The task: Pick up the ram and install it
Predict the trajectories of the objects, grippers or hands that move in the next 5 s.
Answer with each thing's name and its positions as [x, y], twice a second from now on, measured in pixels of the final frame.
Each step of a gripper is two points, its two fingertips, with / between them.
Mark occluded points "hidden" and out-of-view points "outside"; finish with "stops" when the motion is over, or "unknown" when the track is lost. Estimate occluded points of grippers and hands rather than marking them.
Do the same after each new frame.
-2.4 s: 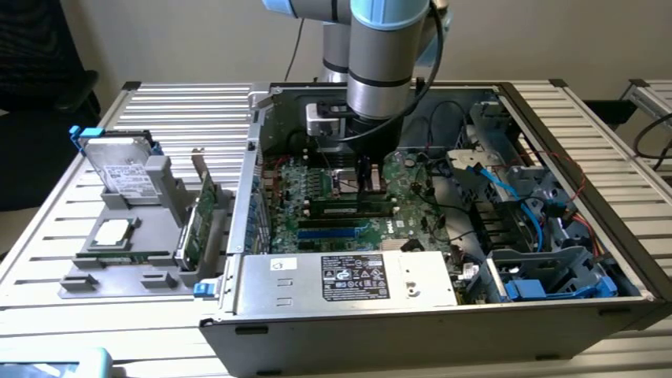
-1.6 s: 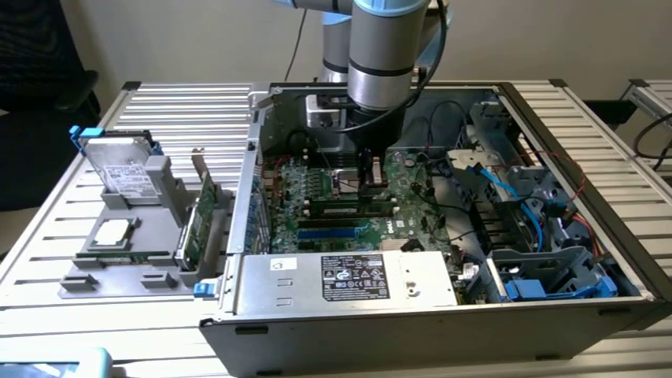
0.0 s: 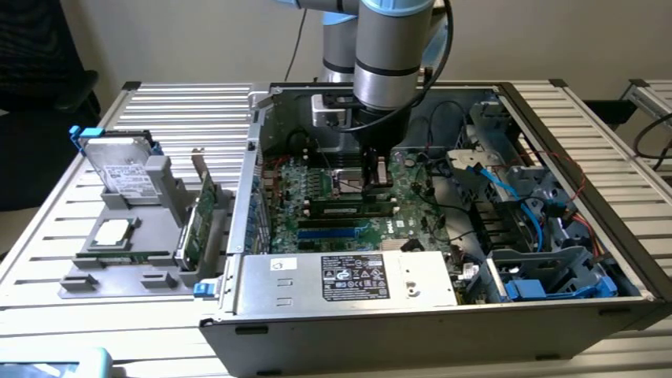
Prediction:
gripper: [368, 197]/[369, 203] [368, 200]/[369, 200] [377, 199]/[377, 200] stops

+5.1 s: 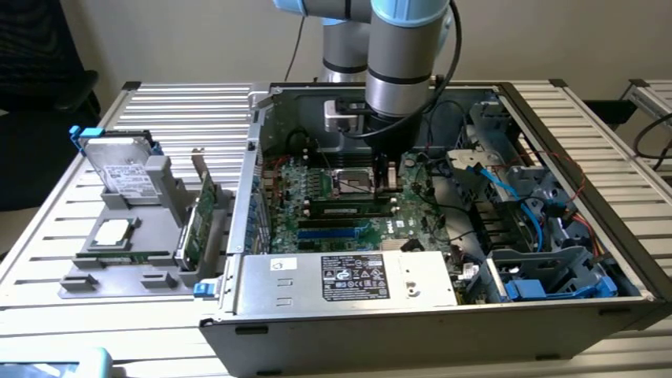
gripper: [380, 203]/[380, 203] [377, 199]/[377, 200] [367, 200]/[367, 200] [358, 200]/[358, 200] [351, 200]/[351, 201] [344, 200]/[344, 201] [340, 201]/[340, 201] [335, 201]/[335, 202] [332, 203]/[332, 203] stops

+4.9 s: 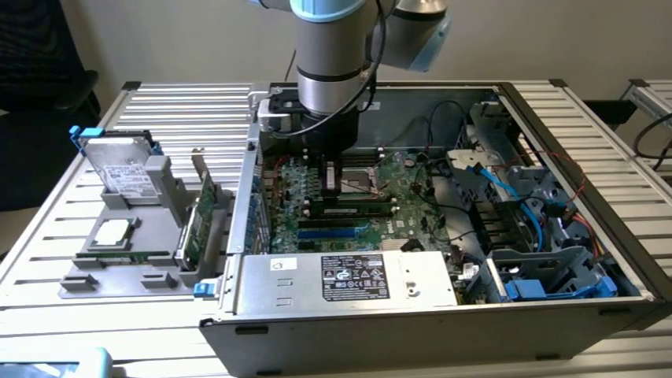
gripper: [330, 204]/[330, 204] [329, 204]/[329, 204] [329, 205]/[329, 206] [329, 206]/[329, 206] [330, 202]/[330, 202] [339, 200]/[339, 200] [347, 199]/[347, 200] [353, 199]/[353, 199] stops

